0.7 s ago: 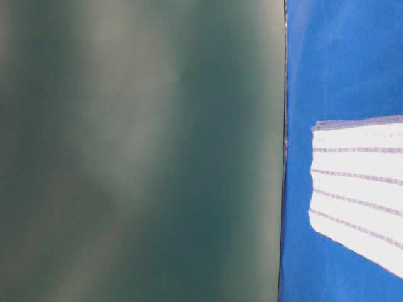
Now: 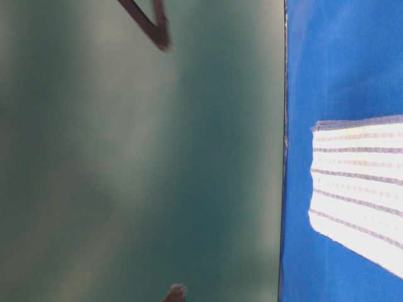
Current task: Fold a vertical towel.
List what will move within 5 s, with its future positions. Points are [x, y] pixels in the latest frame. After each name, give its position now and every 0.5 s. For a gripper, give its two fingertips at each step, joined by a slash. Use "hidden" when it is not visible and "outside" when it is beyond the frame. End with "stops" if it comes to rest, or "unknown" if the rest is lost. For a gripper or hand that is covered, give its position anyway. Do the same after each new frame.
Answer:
white towel with blue stripes: [361, 187] [361, 187] [361, 187] [361, 188] [354, 187] [342, 185] [330, 183] [326, 183] [345, 186] [372, 184] [377, 184]
left gripper: [178, 286]/[184, 290] [253, 239]/[259, 243] [306, 209]/[311, 213] [317, 207]/[322, 211] [300, 209]/[304, 212] [271, 207]/[277, 210] [249, 209]/[254, 212] [247, 220]/[253, 223] [307, 237]/[315, 241] [378, 252]/[387, 257] [391, 255]/[402, 265]
right gripper: [164, 50]/[168, 47] [248, 95]/[252, 92] [307, 127]/[312, 123] [319, 133]/[324, 129] [302, 131]/[307, 128] [275, 128]/[279, 125] [246, 128]/[251, 125] [231, 127]/[237, 123] [272, 119]/[280, 115] [358, 116]/[366, 111] [376, 117]/[391, 111]

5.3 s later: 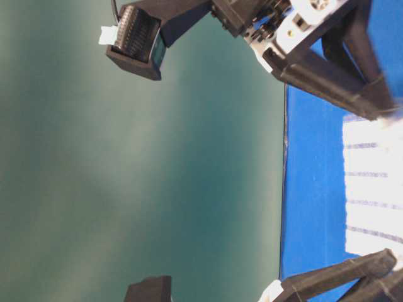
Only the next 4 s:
left gripper: [390, 255]/[402, 268] [350, 277]/[374, 297] outside outside outside outside outside outside outside
right gripper: [374, 118]/[394, 111] [327, 111]/[354, 96] [157, 70]/[166, 63] outside outside outside outside outside outside

